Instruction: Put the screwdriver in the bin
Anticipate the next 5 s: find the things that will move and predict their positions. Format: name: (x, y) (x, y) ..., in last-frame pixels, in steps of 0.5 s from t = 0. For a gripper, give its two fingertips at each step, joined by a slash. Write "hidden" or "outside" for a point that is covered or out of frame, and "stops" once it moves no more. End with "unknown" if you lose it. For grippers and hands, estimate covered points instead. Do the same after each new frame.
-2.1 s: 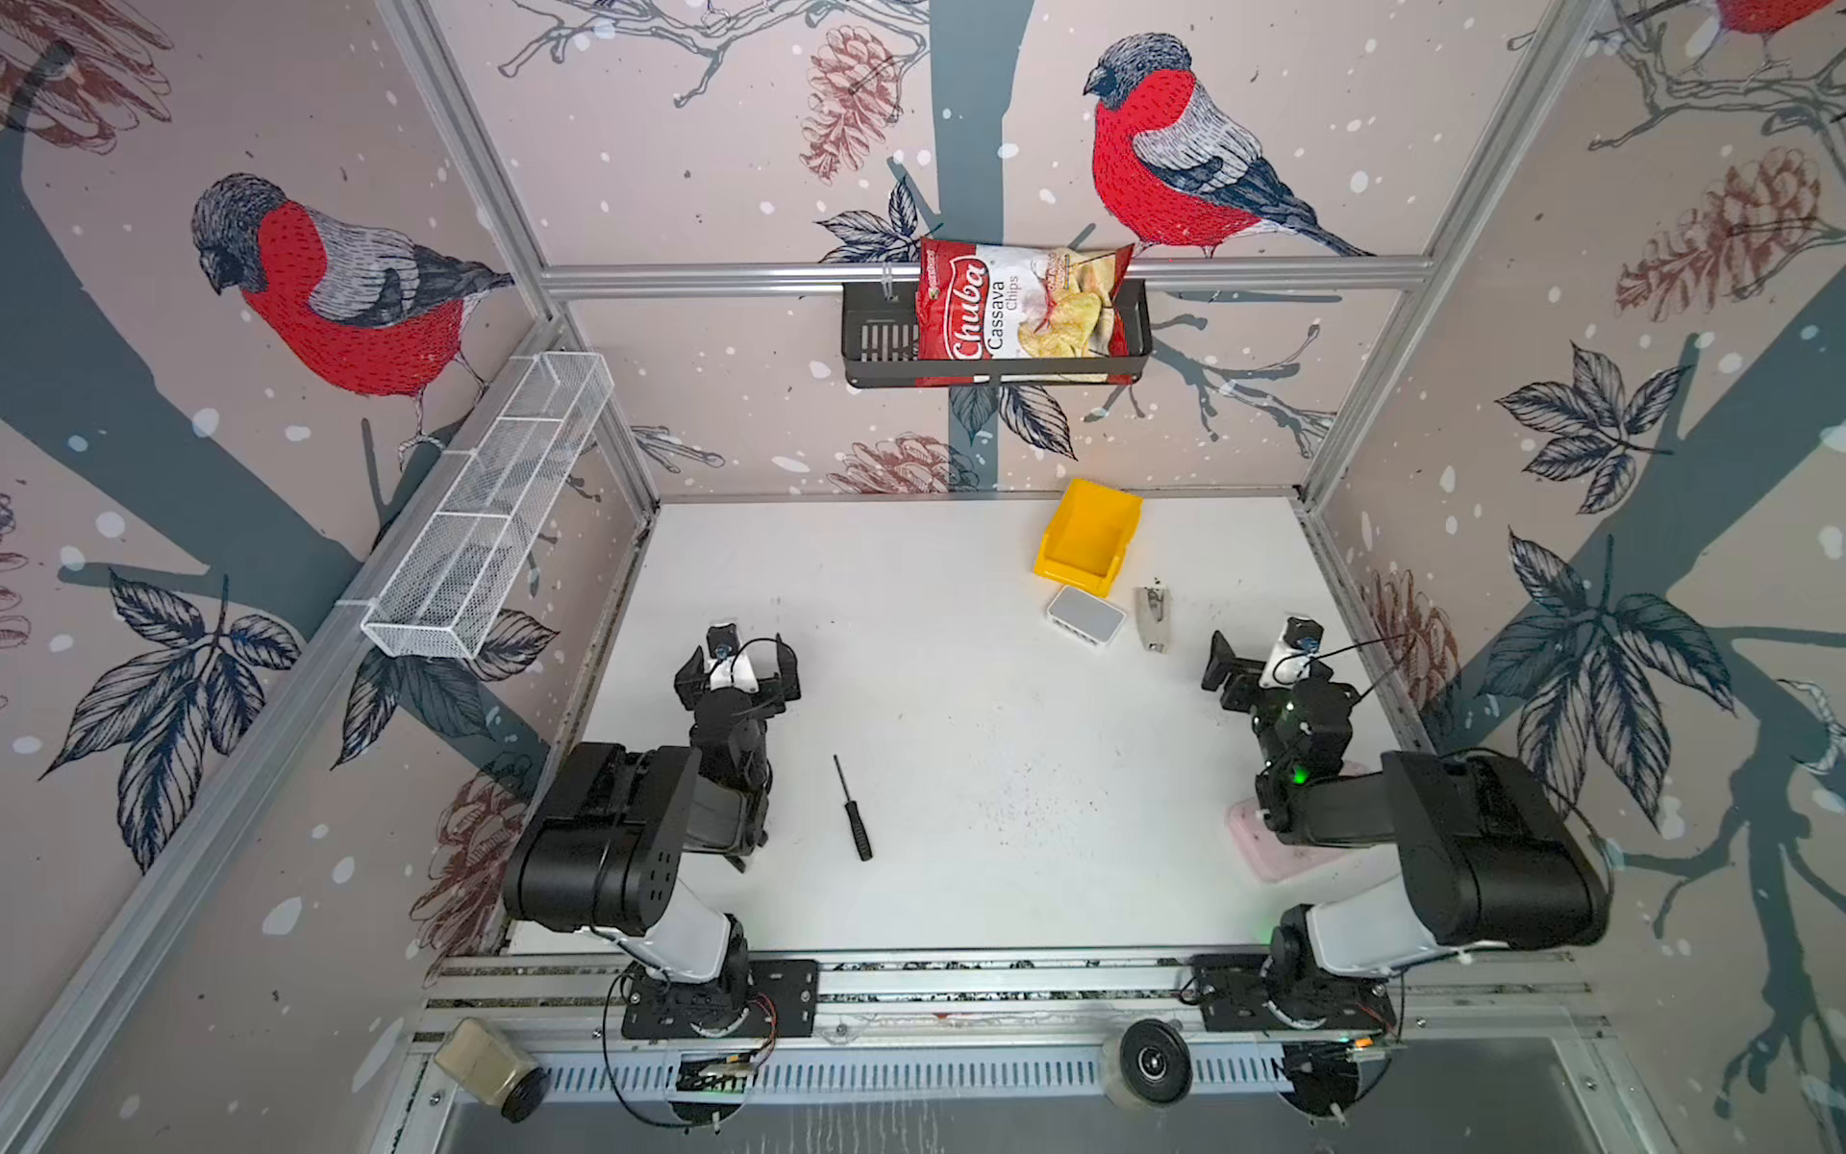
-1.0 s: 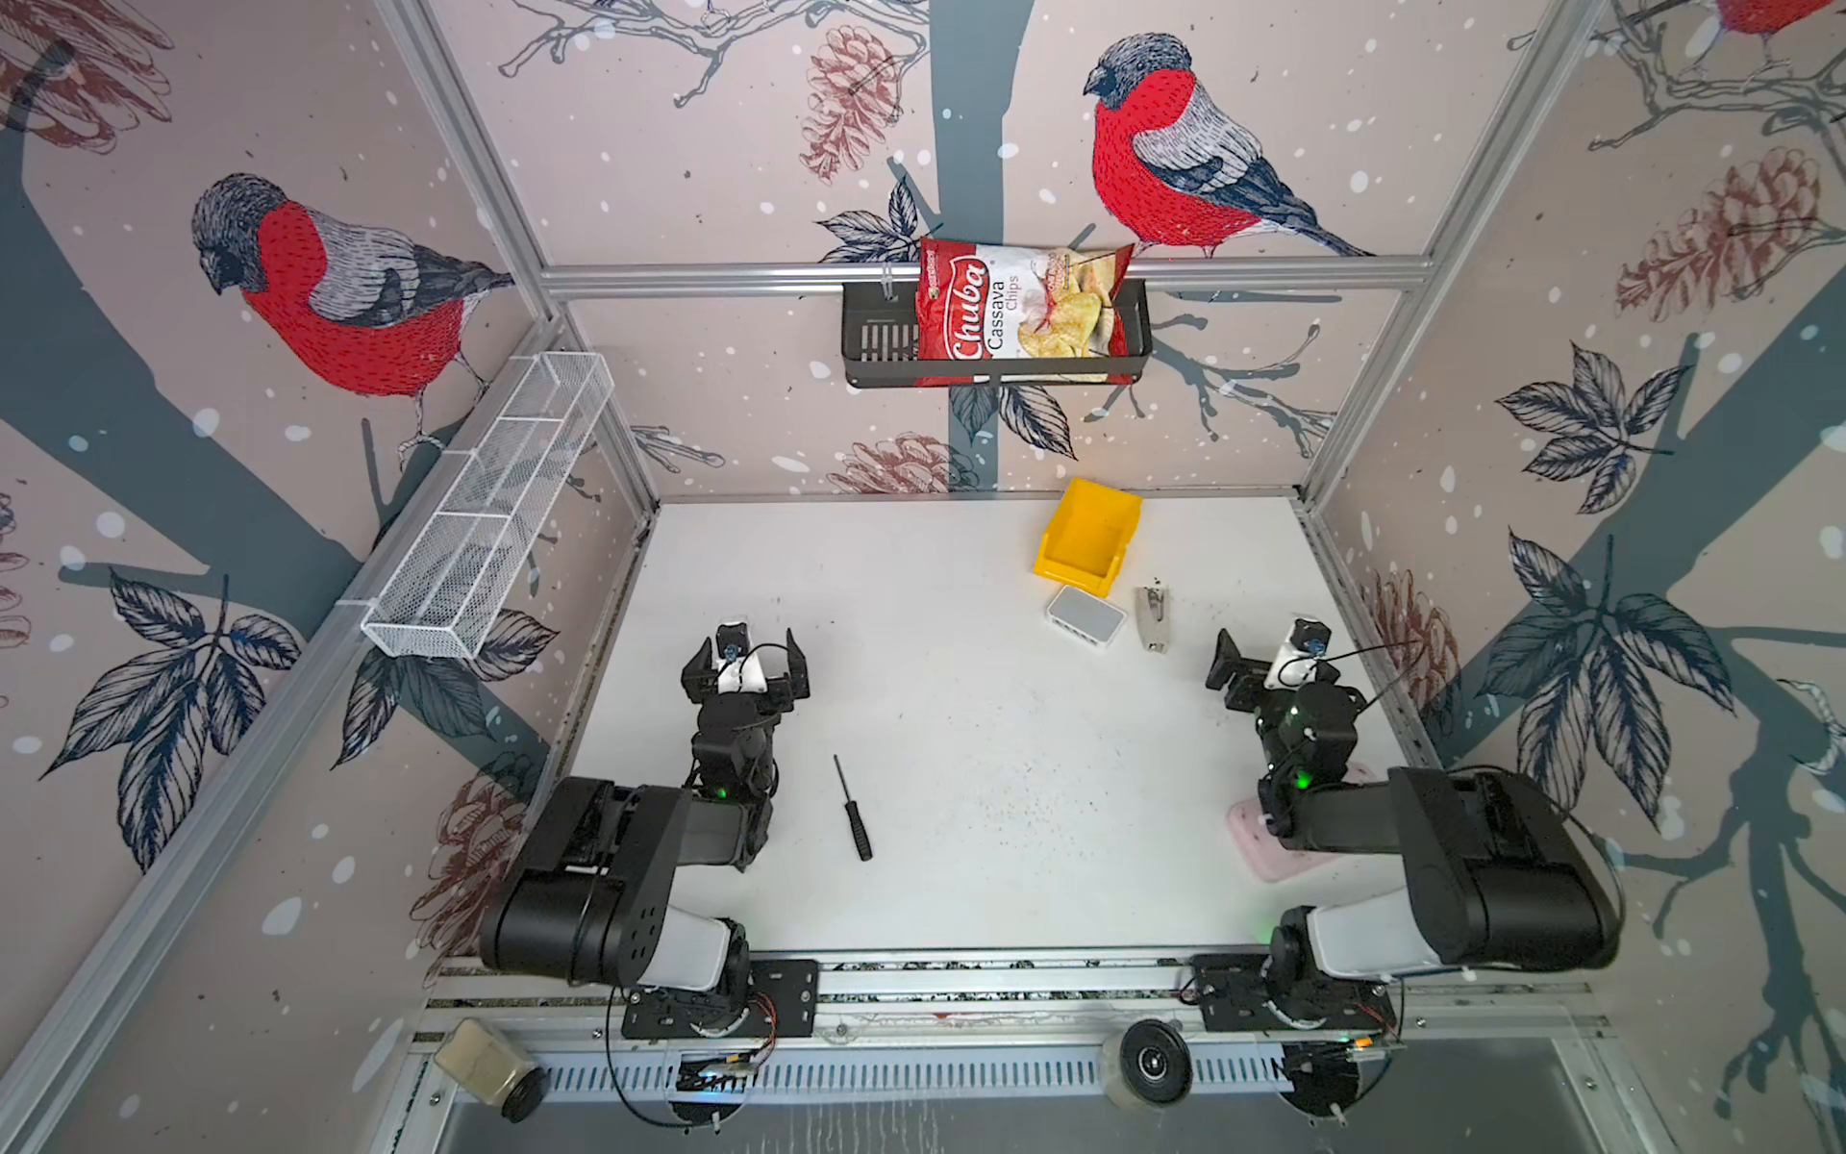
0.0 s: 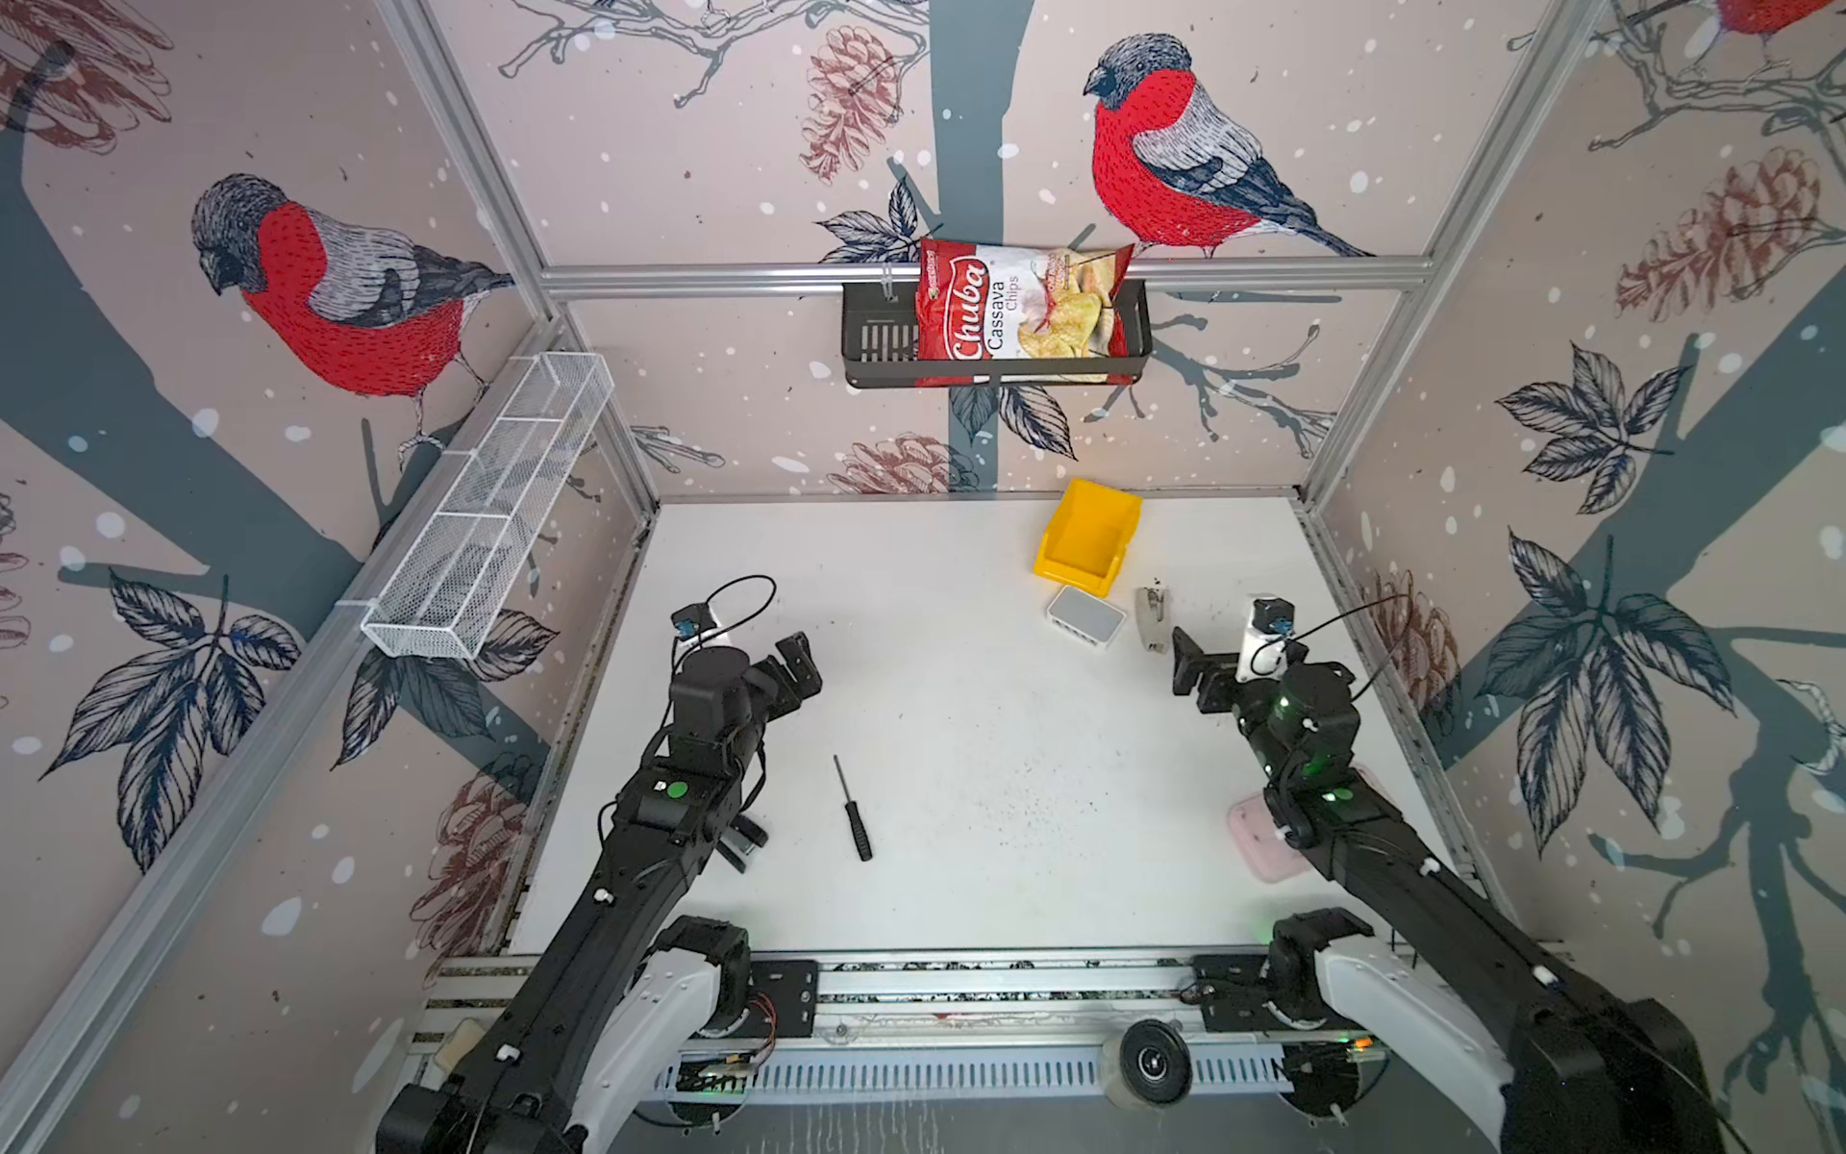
black-handled screwdriver: (854, 814) (854, 814) (854, 814) (850, 815) (847, 816) (846, 812) (862, 746) (900, 651) (951, 607) (992, 607) (1004, 600)
robot's left gripper: (735, 668)/(802, 637) (792, 767)/(859, 732) (805, 795)/(862, 765) (823, 797)/(860, 778) (831, 793)/(847, 787) (835, 789)/(839, 788) (849, 717)/(853, 715) (886, 617)/(889, 615) (934, 571)/(937, 570) (986, 579)/(988, 578) (989, 573)/(992, 572)
robot's right gripper: (1176, 631)/(1251, 627) (1078, 693)/(1136, 658) (1016, 778)/(1053, 708) (1007, 795)/(1039, 718) (1007, 794)/(1040, 718) (1002, 780)/(1037, 705) (988, 755)/(1028, 686) (986, 688)/(1037, 650) (1006, 647)/(1049, 627) (998, 649)/(1019, 634) (1005, 650)/(1011, 645)

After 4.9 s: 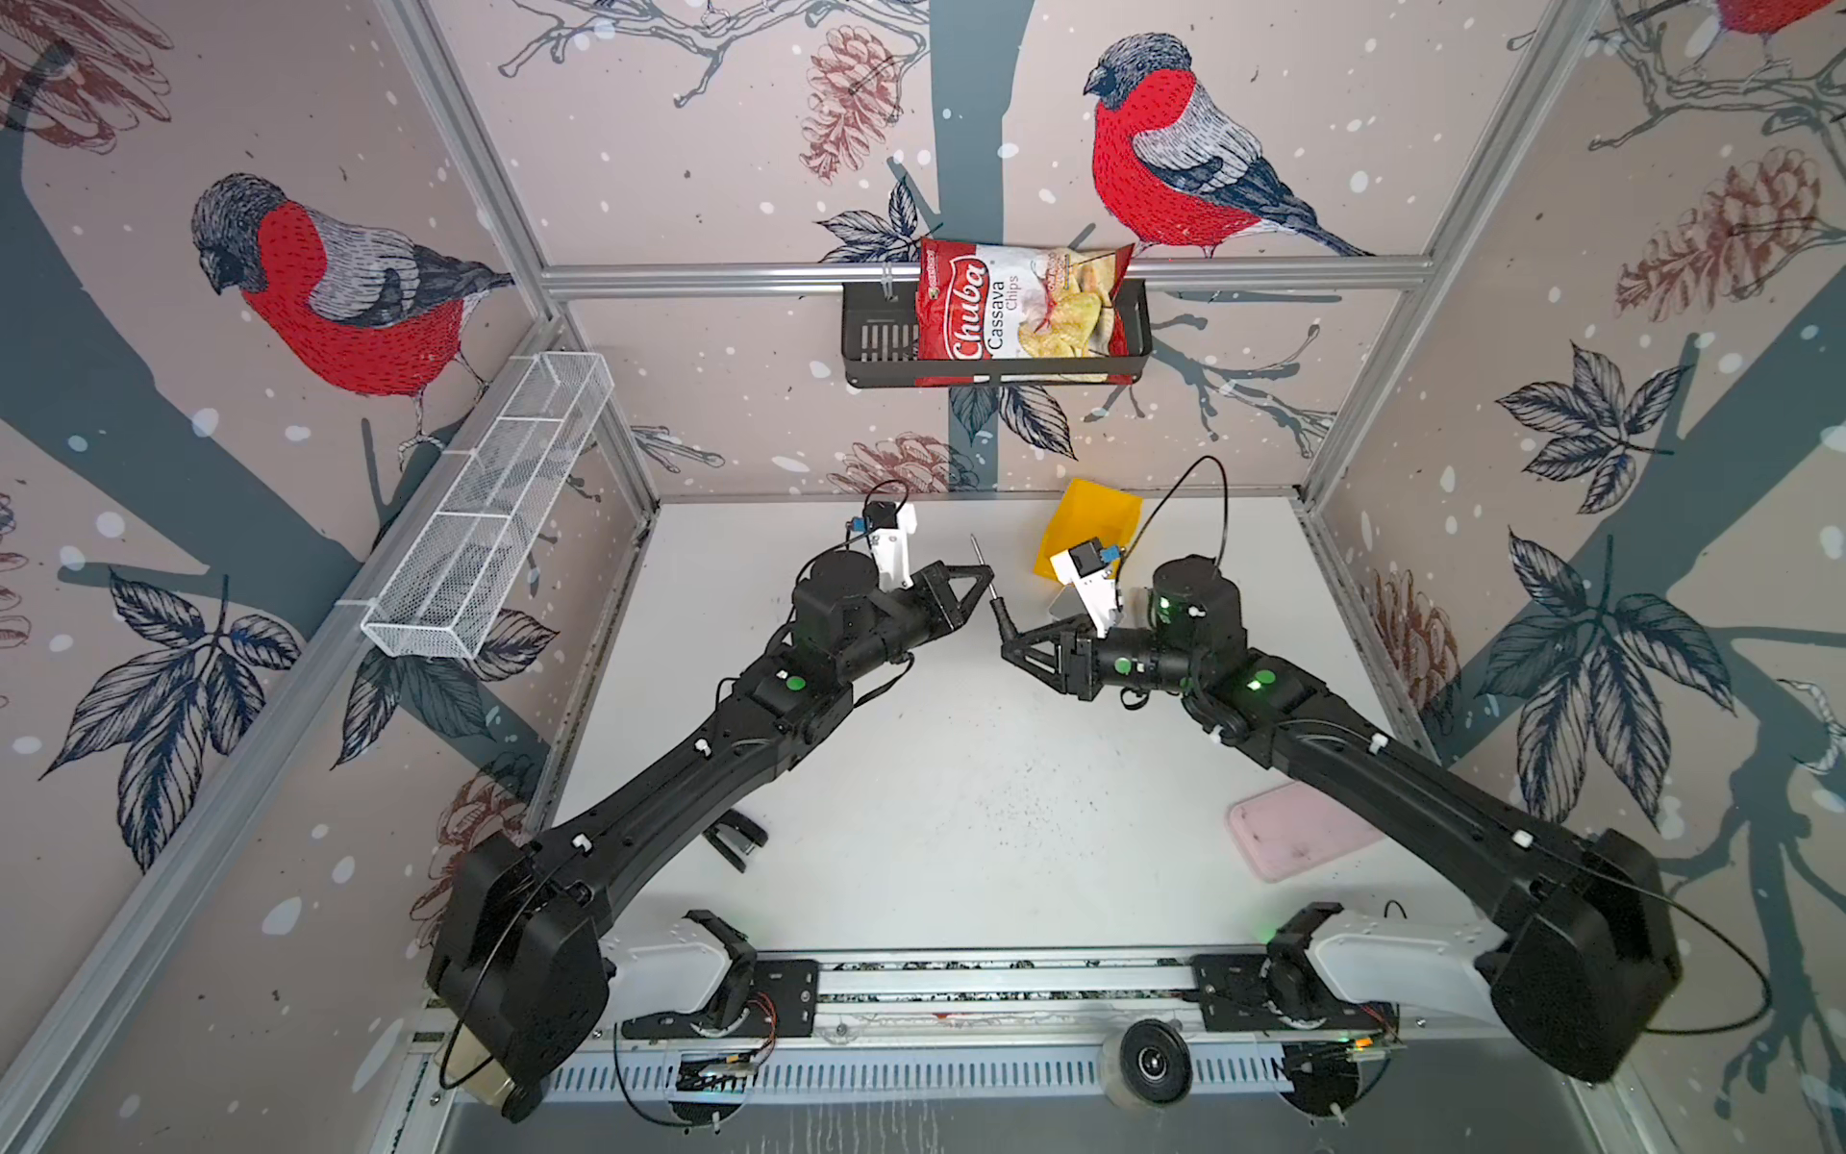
black-handled screwdriver: (998, 603) (1020, 590) (1067, 560) (1122, 530) (1106, 523) (1093, 535) (1091, 546) stops
robot's left gripper: (989, 573)/(991, 572) (971, 571)/(995, 561) (924, 574)/(986, 585) (962, 584)/(1028, 624) (980, 594)/(1044, 640) (976, 596)/(1041, 642) (974, 595)/(1039, 641) (968, 594)/(1034, 639) (891, 588)/(963, 611) (804, 608)/(876, 618) (723, 648)/(797, 645)
robot's right gripper: (1003, 650)/(1013, 643) (1012, 648)/(1017, 644) (1064, 597)/(1073, 596) (1114, 558)/(1124, 560) (1099, 541)/(1109, 543) (1088, 552)/(1097, 553) (1087, 560)/(1097, 560) (1081, 549)/(1110, 550) (1080, 551)/(1136, 550) (1166, 567)/(1235, 573) (1215, 635)/(1287, 645)

